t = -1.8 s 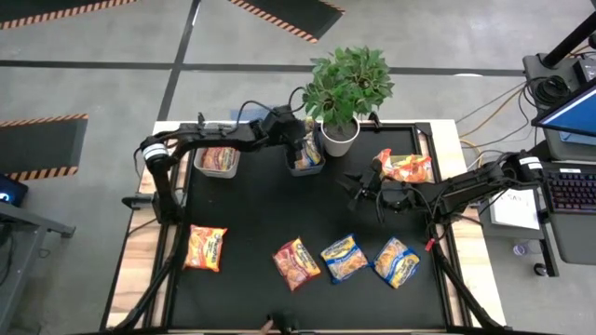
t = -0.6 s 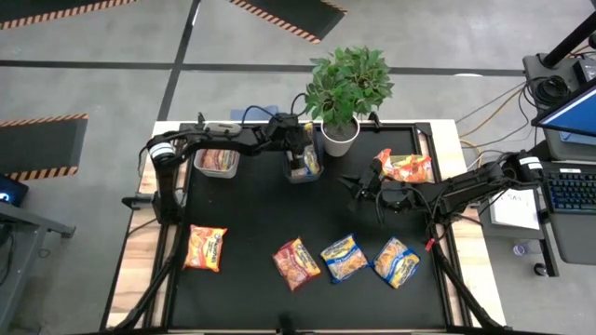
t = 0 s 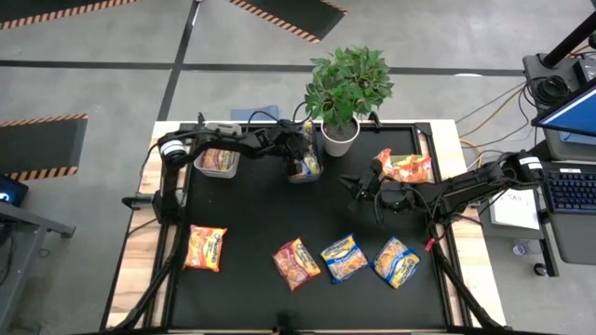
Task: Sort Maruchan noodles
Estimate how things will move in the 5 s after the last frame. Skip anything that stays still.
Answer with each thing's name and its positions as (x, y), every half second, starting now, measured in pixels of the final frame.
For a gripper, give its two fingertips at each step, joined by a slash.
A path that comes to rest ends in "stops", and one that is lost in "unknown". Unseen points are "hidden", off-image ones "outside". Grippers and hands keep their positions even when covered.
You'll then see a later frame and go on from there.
blue Maruchan noodle packet: (345, 258) (345, 258) (345, 258) (345, 258) (336, 254) (321, 223) (318, 215) stops
left gripper: (297, 172)/(300, 169) (292, 168)/(304, 148) (292, 203)/(298, 194) (292, 229)/(296, 224) (292, 234)/(295, 230) (295, 226)/(297, 222) (294, 218)/(295, 213) (300, 223)/(302, 215) stops
right gripper: (336, 180)/(339, 176) (333, 193)/(334, 188) (346, 228)/(344, 220) (351, 256)/(345, 247) (341, 256)/(338, 251) (330, 227)/(329, 224) (329, 218)/(328, 214) (329, 216)/(328, 212) (328, 221)/(326, 208) (326, 225)/(325, 207) (316, 222)/(317, 207)

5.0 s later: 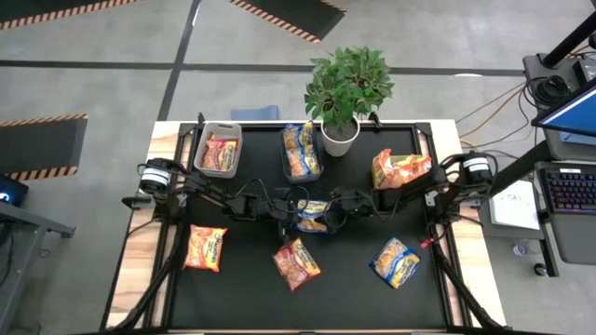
blue Maruchan noodle packet: (314, 217) (313, 214) (315, 207) (320, 197) (322, 188) (325, 181) (327, 179) (326, 179) (326, 177) (326, 178) (320, 173)
left gripper: (302, 221)/(304, 217) (302, 219)/(304, 216) (301, 211)/(303, 208) (299, 200)/(300, 196) (295, 194)/(295, 190) (295, 194)/(295, 185) (305, 200)/(302, 181) (315, 201)/(308, 178) (320, 196)/(310, 176) (320, 189)/(316, 182) (315, 182)/(313, 178)
right gripper: (316, 222)/(317, 207) (316, 218)/(317, 210) (319, 210)/(319, 207) (325, 202)/(325, 199) (329, 195)/(330, 192) (333, 190)/(335, 187) (335, 188)/(337, 185) (335, 188)/(337, 185) (334, 188)/(335, 185) (333, 188)/(335, 184) (332, 184)/(341, 175)

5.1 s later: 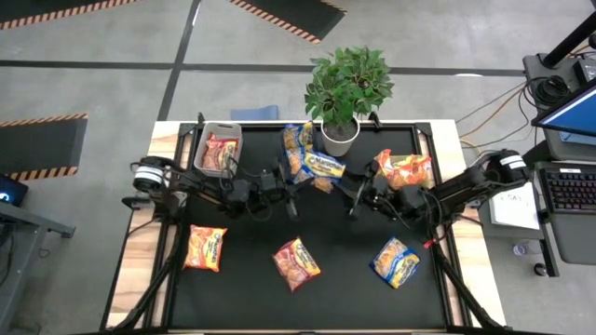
blue Maruchan noodle packet: (319, 171) (306, 159) (301, 153) (302, 152) (303, 152) (304, 152) (304, 152) (304, 152) (304, 154) stops
left gripper: (314, 181)/(312, 177) (298, 165)/(297, 161) (292, 155)/(292, 152) (295, 155)/(295, 151) (297, 156)/(298, 153) (297, 156)/(298, 153) (296, 156)/(299, 153) (297, 159)/(300, 155) (300, 165)/(304, 161) (304, 172)/(307, 167) (304, 185)/(307, 180)
right gripper: (332, 183)/(343, 172) (336, 183)/(345, 170) (337, 185)/(344, 171) (335, 185)/(343, 173) (336, 183)/(344, 170) (340, 178)/(348, 164) (345, 173)/(352, 157) (347, 169)/(354, 154) stops

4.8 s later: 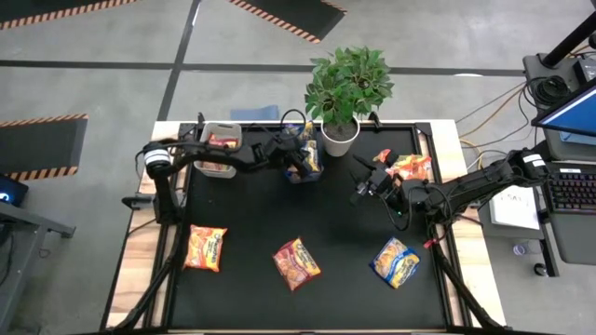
left gripper: (305, 176)/(309, 171) (302, 198)/(305, 192) (291, 247)/(295, 241) (289, 259)/(294, 254) (287, 260)/(292, 254) (284, 261)/(290, 253) (277, 269)/(288, 250) (277, 268)/(286, 252) (280, 266)/(286, 255) (285, 264)/(288, 260) (277, 251)/(279, 248)
right gripper: (348, 168)/(353, 154) (349, 168)/(353, 154) (343, 170)/(351, 156) (338, 163)/(345, 147) (337, 160)/(343, 144) (336, 159)/(343, 143) (336, 159)/(343, 143) (332, 182)/(334, 169) (329, 198)/(328, 188) stops

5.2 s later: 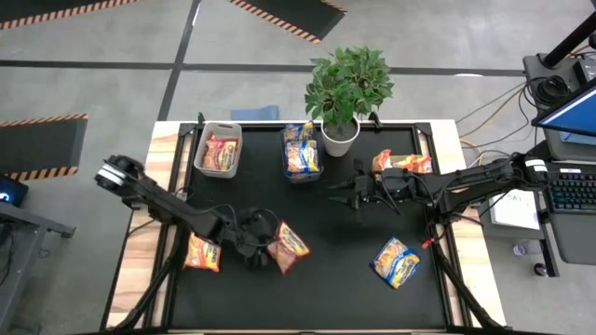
red Maruchan noodle packet: (286, 248) (279, 231) (281, 229) (288, 221) (289, 221) (286, 216) (278, 201) (271, 186) (256, 166) (241, 161) (226, 156)
left gripper: (273, 244)/(275, 240) (268, 230)/(270, 226) (270, 229)/(272, 225) (277, 224)/(278, 221) (278, 224)/(279, 221) (274, 223)/(274, 218) (262, 219)/(260, 211) (249, 215)/(246, 203) (243, 211)/(237, 200) (235, 200)/(227, 191) (227, 189)/(216, 181)
right gripper: (328, 198)/(328, 188) (328, 198)/(328, 188) (326, 202)/(325, 189) (314, 214)/(310, 197) (293, 223)/(290, 206) (283, 219)/(282, 208) (277, 204)/(276, 197) (270, 189)/(270, 185) (256, 169)/(256, 165) (240, 163)/(240, 159) (224, 157)/(224, 153)

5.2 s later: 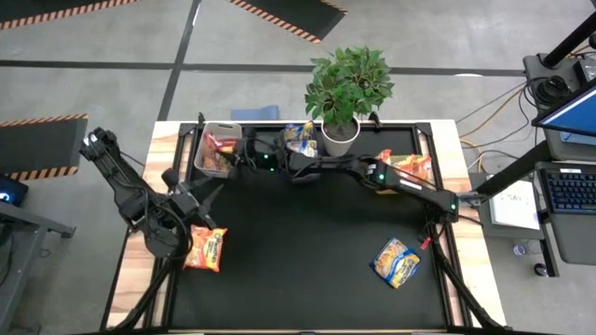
left gripper: (223, 184)/(212, 178) (223, 184)/(212, 178) (223, 184)/(212, 178) (223, 184)/(212, 178) (223, 184)/(212, 178) (223, 184)/(212, 178) (224, 184)/(213, 178) (226, 185)/(215, 178) (232, 184)/(222, 178) (240, 174)/(232, 169) (243, 166)/(237, 156)
right gripper: (218, 154)/(218, 151) (218, 159)/(220, 153) (218, 160)/(220, 154) (219, 157)/(220, 154) (221, 158)/(222, 154) (220, 161)/(222, 153) (222, 164)/(225, 150) (247, 176)/(249, 165) (291, 192)/(292, 179) (319, 195)/(321, 177) (323, 195)/(327, 177)

